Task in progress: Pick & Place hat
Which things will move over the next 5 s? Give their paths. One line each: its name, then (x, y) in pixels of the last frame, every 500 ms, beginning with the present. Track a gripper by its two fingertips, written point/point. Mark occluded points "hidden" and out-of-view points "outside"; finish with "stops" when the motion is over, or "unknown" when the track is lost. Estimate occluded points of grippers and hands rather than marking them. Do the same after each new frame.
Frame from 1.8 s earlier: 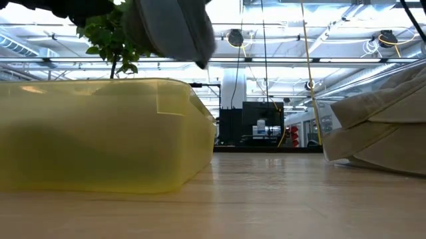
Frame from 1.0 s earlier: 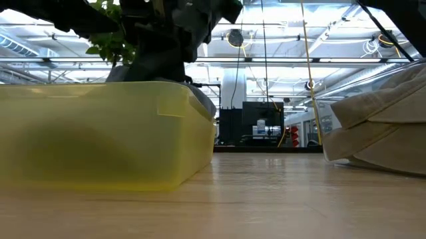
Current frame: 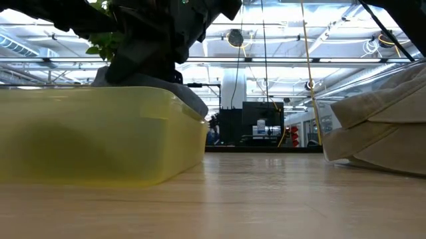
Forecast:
robot's left gripper: (123, 26)/(122, 25) (122, 27)/(121, 26) (119, 26)/(117, 24) (119, 25)/(117, 23) (119, 17)/(118, 15) (121, 10)/(119, 8) outside outside outside outside outside
robot's right gripper: (123, 76)/(130, 92) (115, 23)/(123, 47) outside outside outside outside outside outside outside outside outside

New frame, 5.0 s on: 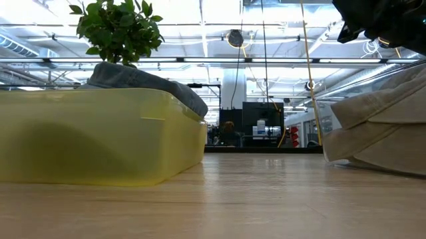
gray baseball cap: hidden hidden hidden hidden hidden (16, 38) (66, 25) (115, 11) (153, 9) (146, 56) (140, 94)
robot's left gripper: outside outside outside outside outside outside outside outside outside (132, 52)/(132, 51) (126, 85)/(125, 85)

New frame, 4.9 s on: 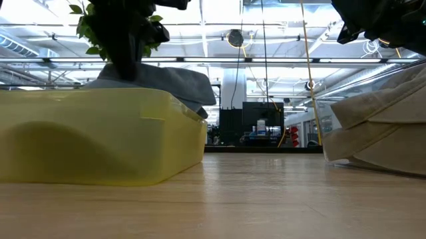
gray baseball cap: (130, 110) (128, 116) (126, 119) (126, 116) stops
robot's left gripper: (126, 85)/(125, 85) (112, 86)/(111, 85) (108, 112)/(106, 111) (111, 99)/(102, 95) (123, 63)/(102, 42) outside outside outside (95, 7)/(95, 6) (83, 9)/(83, 9) (84, 27)/(84, 27)
robot's right gripper: outside outside outside outside outside outside outside (325, 5)/(325, 5) (335, 2)/(335, 2) (344, 16)/(344, 16) (340, 31)/(340, 31)

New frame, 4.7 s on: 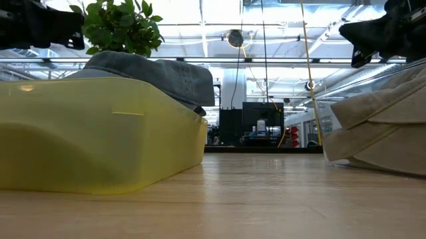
robot's left gripper: (84, 15)/(83, 15) (86, 40)/(86, 40) (87, 47)/(87, 47) (90, 54)/(90, 54) (93, 52)/(91, 51) stops
robot's right gripper: (343, 19)/(343, 19) (340, 30)/(340, 30) stops

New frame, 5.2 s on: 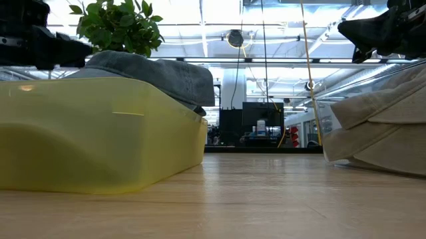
robot's left gripper: (93, 50)/(90, 50) (95, 46)/(93, 45) (100, 65)/(98, 63) (101, 60)/(99, 59) stops

